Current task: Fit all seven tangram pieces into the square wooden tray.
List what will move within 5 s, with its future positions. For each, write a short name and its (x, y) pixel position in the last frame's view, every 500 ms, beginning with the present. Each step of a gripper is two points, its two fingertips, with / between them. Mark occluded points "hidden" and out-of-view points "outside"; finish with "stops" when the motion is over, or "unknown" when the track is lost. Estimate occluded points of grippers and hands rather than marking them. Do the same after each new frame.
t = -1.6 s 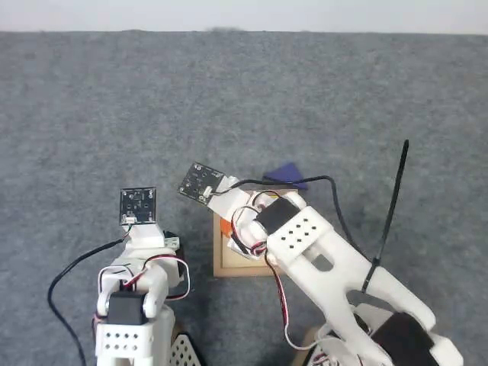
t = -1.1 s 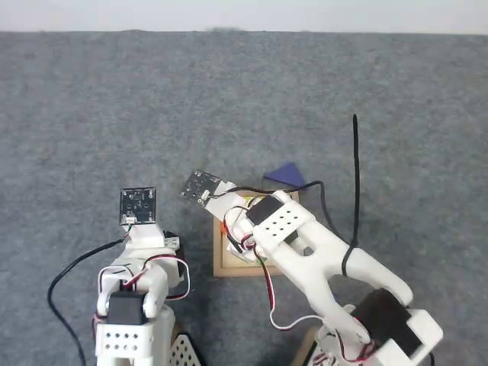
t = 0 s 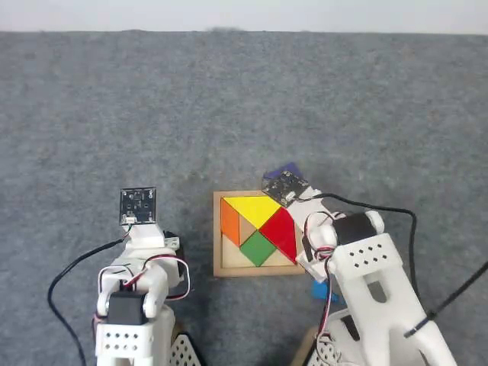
small blue triangle: (323, 291) (323, 291) (323, 291) hidden hidden hidden hidden hidden hidden hidden (271, 231)
right gripper: (311, 269)/(326, 255) (313, 280)/(327, 266) (315, 291)/(329, 277) (323, 284)/(335, 271) (316, 260)/(327, 249) (282, 243)/(292, 232) (261, 244)/(272, 234) (259, 240)/(272, 233) (261, 236)/(275, 231) (267, 233)/(280, 228) (272, 230)/(286, 225)

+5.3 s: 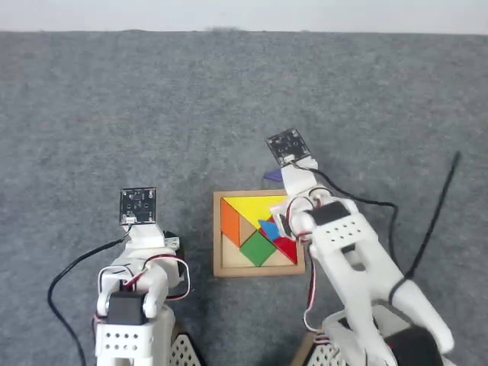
small blue triangle: (271, 230) (269, 237) hidden hidden hidden hidden hidden hidden (280, 246) (274, 263) (276, 260)
right gripper: (274, 232)/(287, 226) (271, 240)/(284, 233) (271, 252)/(282, 243) (271, 264)/(281, 254) (272, 266)/(282, 256) (274, 266)/(285, 255) (277, 262)/(288, 252) (281, 248)/(292, 239) (280, 246)/(292, 237) (274, 262)/(285, 252) (281, 260)/(294, 249)

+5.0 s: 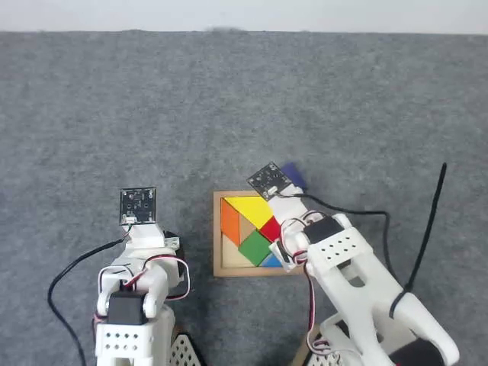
purple triangle: (288, 175) (288, 175) (287, 175) (285, 174) (284, 174) hidden hidden hidden (292, 164) (291, 161) (295, 160)
right gripper: (281, 260)/(294, 249) (293, 258)/(305, 247) (288, 230)/(302, 219) (284, 203)/(299, 190) (280, 175)/(297, 162) (273, 192)/(288, 172) (279, 184)/(295, 166) (285, 178)/(302, 163) (290, 162)/(307, 168) (290, 154)/(306, 169) (295, 152)/(307, 171)

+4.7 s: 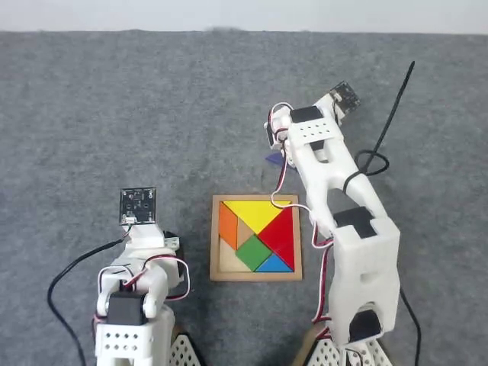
purple triangle: (290, 159) (299, 160) (308, 161) (315, 162) (320, 170) hidden hidden (335, 164) (341, 165) (349, 165) hidden
right gripper: (290, 152)/(303, 169) (299, 153)/(310, 172) (307, 154)/(316, 176) (316, 155)/(323, 179) (321, 158)/(328, 182) (315, 163)/(328, 179) (297, 170)/(315, 174) (312, 162)/(331, 170) (336, 155)/(354, 169) (351, 156)/(366, 172) (351, 161)/(367, 174)

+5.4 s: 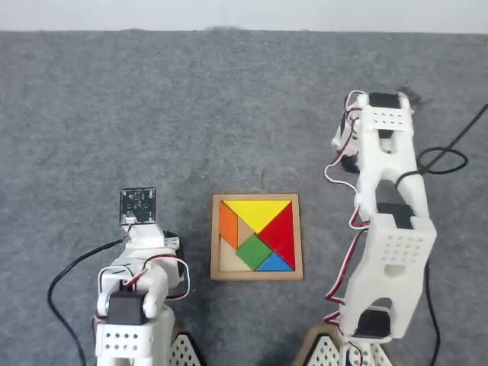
purple triangle: hidden (359, 160) (357, 165) (323, 183) (313, 184) (313, 187) (320, 189) (328, 188) (333, 184) hidden hidden
right gripper: (351, 165)/(368, 176) (364, 150)/(379, 166) (364, 154)/(380, 169) (337, 163)/(358, 168) (310, 168)/(333, 167) (296, 187)/(320, 177) (306, 190)/(328, 180) (317, 188)/(336, 179) (302, 198)/(319, 189) (248, 235)/(262, 223) (239, 247)/(253, 234)

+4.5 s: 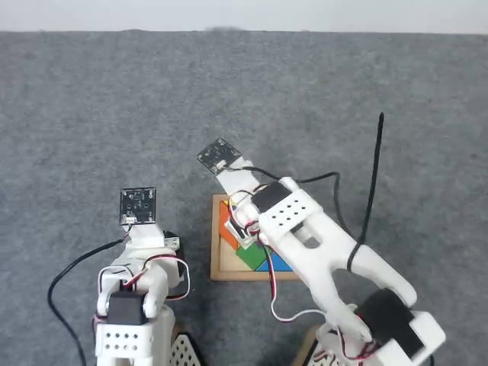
right gripper: (248, 235)/(262, 223) (239, 247)/(253, 234) (231, 259)/(244, 245) (230, 259)/(243, 245) (224, 266)/(239, 250) (226, 262)/(240, 247) (227, 258)/(242, 243) (229, 256)/(243, 240) (234, 252)/(249, 237) (262, 235)/(277, 223) (307, 231)/(322, 225)

